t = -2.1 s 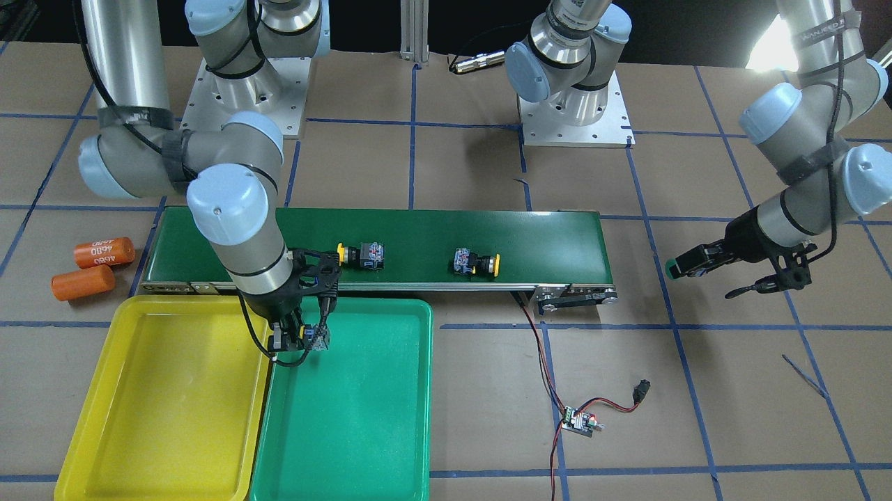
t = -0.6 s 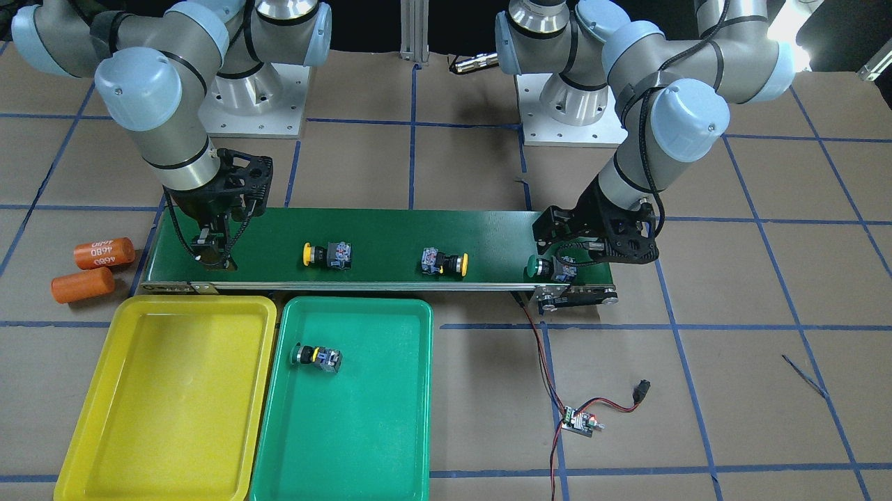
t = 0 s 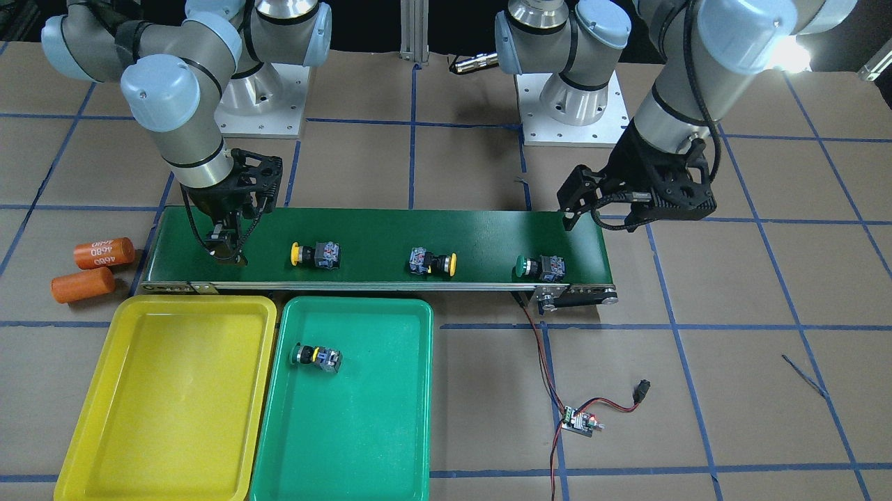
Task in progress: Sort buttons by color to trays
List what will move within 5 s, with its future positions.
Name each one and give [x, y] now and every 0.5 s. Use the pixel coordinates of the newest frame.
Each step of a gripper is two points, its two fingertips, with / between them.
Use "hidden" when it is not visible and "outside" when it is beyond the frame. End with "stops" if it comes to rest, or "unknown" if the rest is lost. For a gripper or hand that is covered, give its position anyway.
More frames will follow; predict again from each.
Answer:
yellow push button: [315, 256] [304, 256] [293, 256] [282, 260] [266, 284] [251, 309] [236, 333] [234, 335] stops
yellow push button: [432, 263] [421, 263] [411, 262] [400, 262] [390, 262] [379, 262] [369, 262] [359, 262] [350, 262] [340, 262] [330, 262]
green push button: [539, 267] [529, 267] [519, 267] [509, 267] [499, 267] [489, 267] [479, 267] [470, 267] [460, 267] [450, 267] [440, 267]
robot's left gripper: [626, 225]/[569, 223] [666, 203]/[600, 197] [679, 200]/[610, 196] stops
robot's right gripper: [253, 219]/[243, 261] [257, 222]/[246, 262] [269, 221]/[259, 262] [275, 226]/[266, 265] [271, 242]/[267, 260] [255, 268]/[251, 283] [231, 321]/[226, 338] [223, 310]/[215, 342] [246, 253]/[237, 300] [259, 228]/[252, 272] [264, 224]/[257, 268]

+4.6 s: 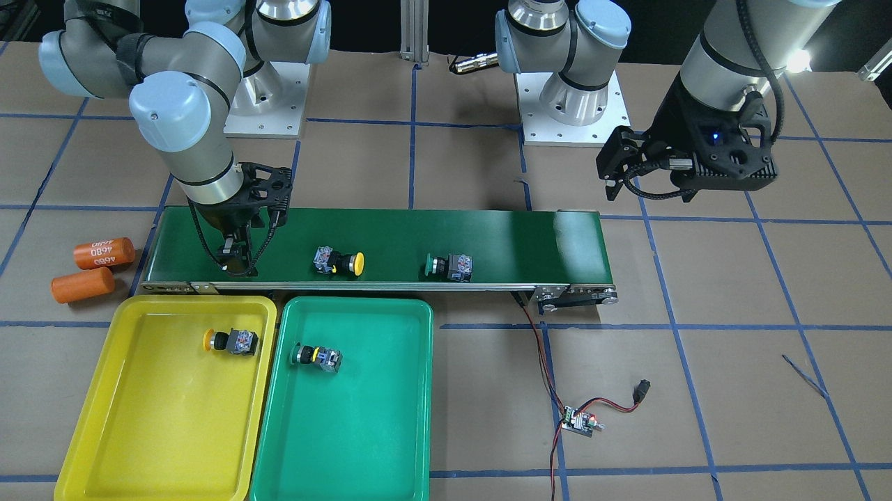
yellow push button: [339, 262] [328, 262] [318, 262] [308, 262] [298, 262] [288, 261] [279, 260] [249, 294] [212, 338] [205, 353] [202, 359]
green push button: [449, 267] [438, 267] [428, 266] [418, 266] [408, 266] [398, 266] [388, 266] [377, 266] [366, 266] [356, 266] [345, 266]
robot's right gripper: [260, 227]/[253, 271] [265, 224]/[258, 268] [268, 223]/[259, 267] [271, 225]/[261, 268] [272, 226]/[263, 270] [272, 231]/[262, 275] [271, 237]/[263, 273] [256, 262]/[252, 282] [210, 321]/[202, 342] [194, 337]/[186, 363] [206, 293]/[193, 342]

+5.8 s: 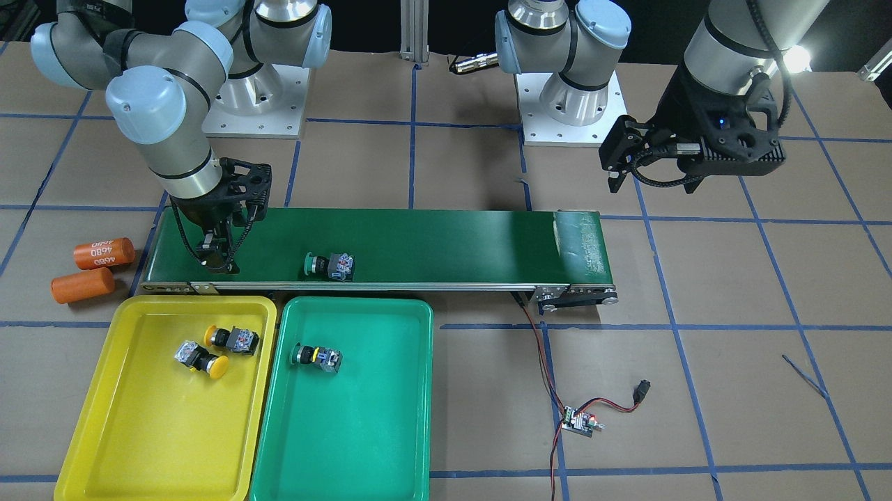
green push button: [329, 266] [319, 266] [309, 266] [299, 266] [287, 266] [279, 262] [299, 281] [338, 317] [350, 336] [359, 352] [365, 364]
robot's right gripper: [243, 226]/[235, 269] [245, 226]/[236, 269] [245, 226]/[235, 269] [252, 227]/[240, 269] [273, 232]/[263, 274] [277, 236]/[269, 275] [278, 257]/[274, 274] [321, 301]/[320, 319] [357, 347]/[358, 366] stops

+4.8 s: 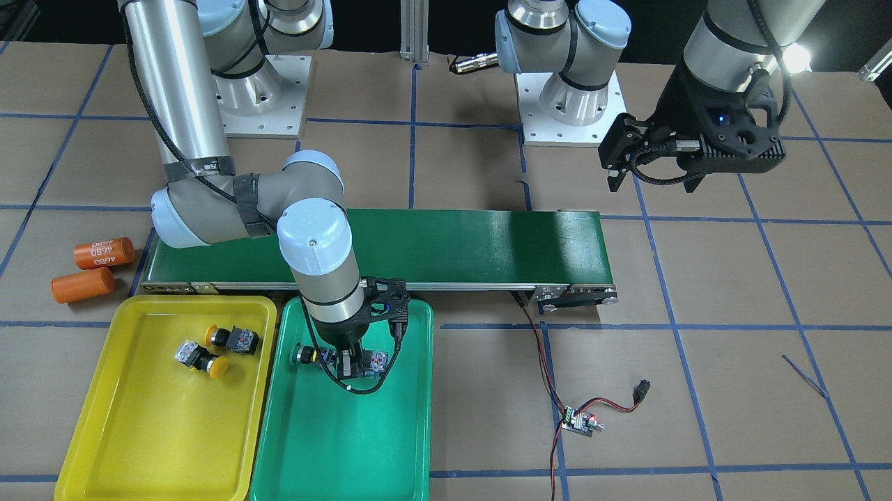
robot's right gripper: [358, 353]/[358, 372] [354, 348]/[354, 376] [346, 308]/[346, 357] [321, 209]/[318, 260] [307, 150]/[302, 200] [293, 149]/[271, 200] [295, 138]/[241, 179] [268, 137]/[200, 164] [243, 143]/[170, 159] stops

